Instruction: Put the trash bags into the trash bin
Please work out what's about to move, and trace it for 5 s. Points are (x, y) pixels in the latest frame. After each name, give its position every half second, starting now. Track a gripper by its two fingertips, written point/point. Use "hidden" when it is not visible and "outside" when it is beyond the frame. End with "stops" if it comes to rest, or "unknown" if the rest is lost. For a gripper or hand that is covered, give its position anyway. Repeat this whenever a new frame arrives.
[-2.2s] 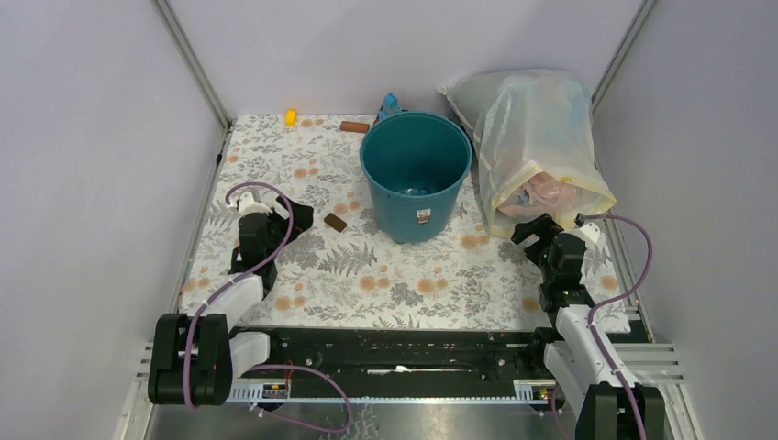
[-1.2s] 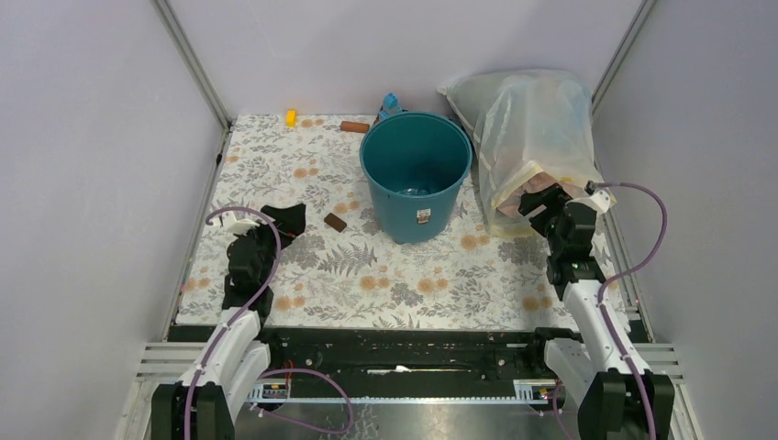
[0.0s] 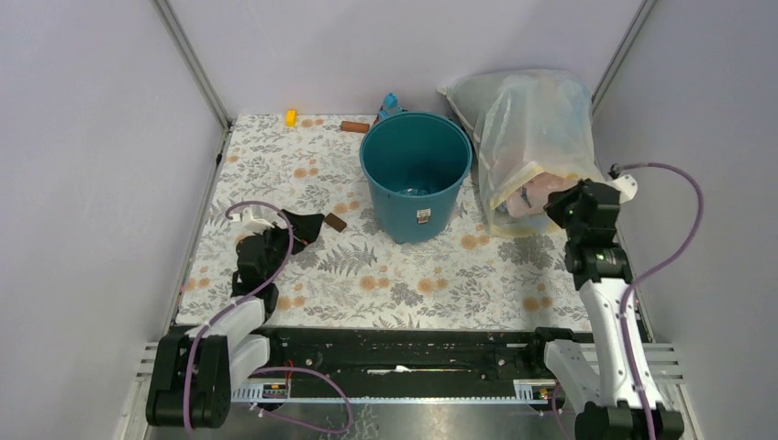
pink plastic trash bag: (535, 194) (520, 208) (476, 253) (466, 240) (460, 238) (418, 251) (394, 258) (389, 259) (390, 257) (391, 256) (394, 249)
teal trash bin: (416, 175) (416, 175) (416, 175) (419, 169) (427, 153) stops
blue plastic trash bag: (513, 209) (521, 232) (525, 242) (522, 242) (518, 235) (519, 221) (519, 220) (516, 222) stops
robot's left gripper: (304, 225)/(322, 214) (338, 220)/(359, 220) (359, 229)/(380, 237) (396, 242)/(419, 247) (393, 200)/(419, 201) (345, 229)/(369, 234) (340, 258)/(367, 261) (327, 261)/(357, 253) (322, 242)/(344, 233) (343, 251)/(361, 244) (337, 226)/(337, 226)
robot's right gripper: (553, 195)/(553, 195) (526, 178)/(526, 178) (502, 191)/(502, 191) (488, 188)/(488, 188) (431, 216)/(431, 216) (375, 229)/(385, 228) (407, 227)/(435, 219) (418, 239)/(447, 233) (424, 248)/(447, 252) (422, 253)/(436, 257) (446, 254)/(446, 254)

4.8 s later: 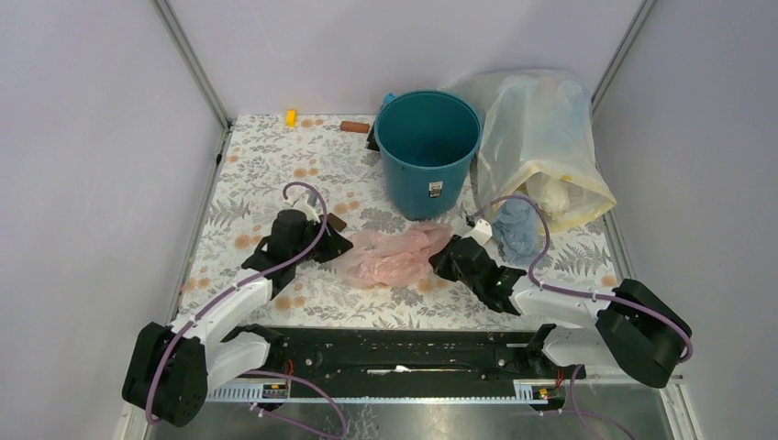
pink plastic trash bag: (393, 255) (395, 242) (399, 247) (392, 242) (370, 235) (392, 257) (395, 252) (385, 269) (398, 256) stops
robot's left gripper: (351, 243)/(351, 243) (308, 220)/(308, 220) (276, 233)/(276, 233) (286, 223)/(286, 223) (272, 176)/(272, 176) (320, 201)/(320, 201) (313, 196)/(313, 196) (308, 177)/(308, 177) (295, 189)/(327, 175) (343, 244)/(365, 245) (377, 285)/(402, 296)
robot's right gripper: (432, 258)/(432, 258) (468, 249)/(468, 249) (502, 248)/(502, 248) (479, 222)/(479, 222) (455, 247)/(474, 245) (420, 284)/(446, 269) (419, 287)/(426, 281) (398, 280)/(398, 280) (417, 247)/(434, 249) (436, 243)/(466, 240) (434, 289)/(459, 283)

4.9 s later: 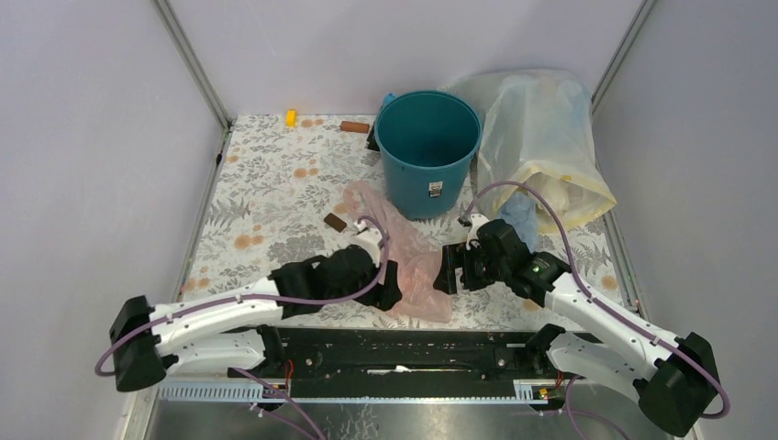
pink plastic trash bag: (400, 259) (400, 258) (400, 257) (398, 250) (409, 245) (413, 246) (411, 246) (408, 246) (409, 243) (405, 240) (396, 240)
robot's left gripper: (376, 284)/(400, 293) (374, 280)/(395, 287) (382, 272)/(410, 280) (362, 267)/(370, 267) (316, 251)/(319, 250) (315, 250)/(317, 249) (347, 250)/(347, 250) (341, 243)/(341, 243) (339, 243)/(339, 243) (311, 231)/(311, 231) (308, 224)/(308, 224)
robot's right gripper: (434, 285)/(459, 279) (438, 298)/(451, 295) (441, 294)/(441, 294) (455, 284)/(455, 284) (495, 260)/(495, 260) (514, 253)/(518, 255) (470, 248)/(505, 251) (472, 247)/(507, 252) (458, 257)/(491, 258) (521, 235)/(525, 236) (475, 244)/(505, 247)

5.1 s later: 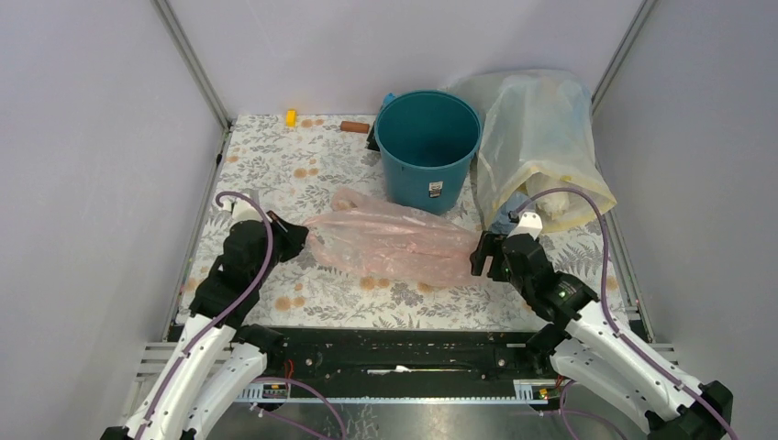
pink plastic trash bag: (394, 241) (387, 243) (373, 203) (369, 156) (380, 113) (396, 125) (403, 128) (407, 131) stops
robot's left gripper: (305, 228)/(305, 228) (301, 236)/(301, 236) (287, 207)/(287, 207) (240, 116)/(240, 116) (287, 96)/(287, 96) (378, 98)/(378, 98) (405, 92)/(405, 92) (424, 95)/(424, 95) (428, 96)/(428, 96) (433, 104)/(433, 104) (410, 111)/(434, 107)
robot's right gripper: (472, 256)/(502, 258) (460, 258)/(471, 258) (463, 226)/(463, 226) (488, 127)/(488, 127) (468, 89)/(468, 89) (448, 110)/(473, 113) (438, 103)/(453, 103) (442, 141)/(464, 140) (442, 148)/(463, 135) (419, 143)/(437, 129) (438, 133)/(438, 133)

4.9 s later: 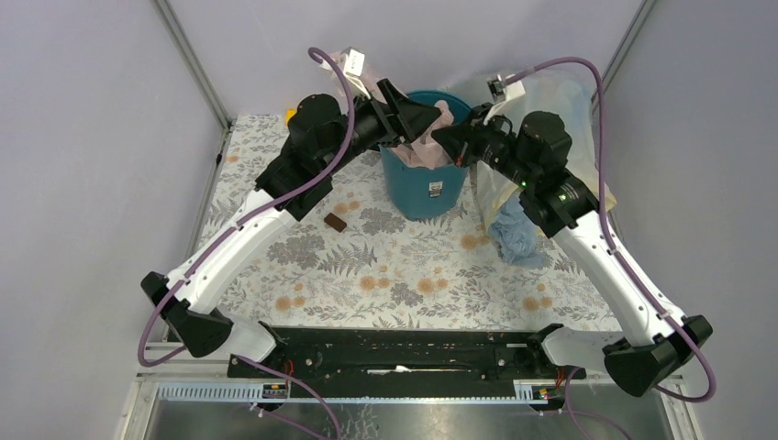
pink plastic trash bag: (411, 131) (410, 128) (408, 127) (409, 128) (413, 141) (416, 152) (416, 153) (419, 149) (421, 151) (407, 176) (391, 199)
teal trash bin: (427, 153) (427, 153) (427, 153) (427, 153) (427, 153) (427, 153) (427, 153) (427, 153) (423, 157) (410, 169) (395, 187)
robot's left gripper: (418, 111)/(438, 108) (328, 86)/(366, 78) (317, 104)/(352, 96) (330, 94)/(332, 93) (296, 110)/(296, 110) (312, 158)/(312, 158) (323, 154)/(323, 154) (338, 128)/(344, 125) (373, 132)/(383, 126) (372, 144)/(377, 137) (357, 156)/(363, 149)
robot's right gripper: (433, 131)/(433, 131) (450, 144)/(450, 144) (449, 147)/(449, 147) (456, 157)/(456, 157) (518, 166)/(518, 166) (522, 189)/(523, 190) (517, 162)/(521, 163) (497, 138)/(504, 140) (470, 140)/(483, 142) (458, 155)/(469, 158) (438, 194)/(449, 197)

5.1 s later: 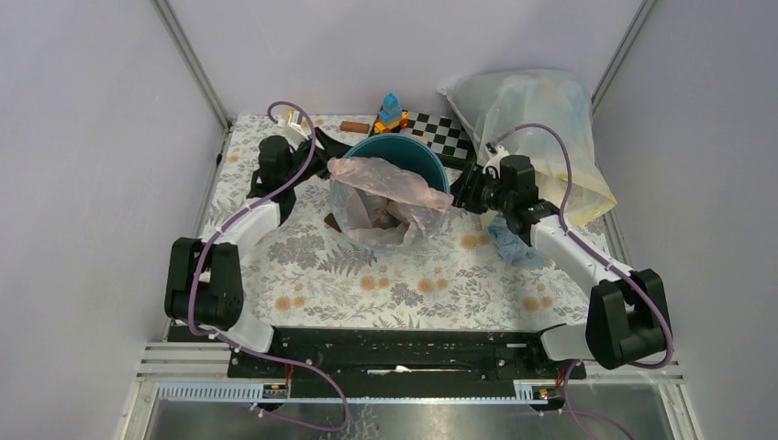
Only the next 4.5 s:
pink plastic trash bag: (388, 202) (393, 174) (394, 168) (387, 187) (403, 196) (407, 196) (407, 196) (407, 196) (407, 190) (407, 186)
teal trash bin: (393, 191) (395, 170) (395, 177) (394, 198) (407, 204) stops
robot's left gripper: (356, 157)/(363, 150) (354, 151)/(362, 141) (361, 167)/(369, 158) (369, 179)/(377, 169) (378, 185)/(387, 176) (375, 175)/(385, 167) (373, 172)/(383, 164) (373, 175)/(383, 167) (370, 177)/(381, 170) (370, 179)/(379, 173)
robot's right gripper: (438, 195)/(449, 199) (436, 161)/(449, 167) (438, 167)/(449, 173) (438, 202)/(455, 207) (460, 211)/(487, 212) (465, 180)/(495, 170) (396, 159)/(417, 137) (402, 163)/(404, 159) (425, 124)/(425, 124) (443, 129)/(443, 129)

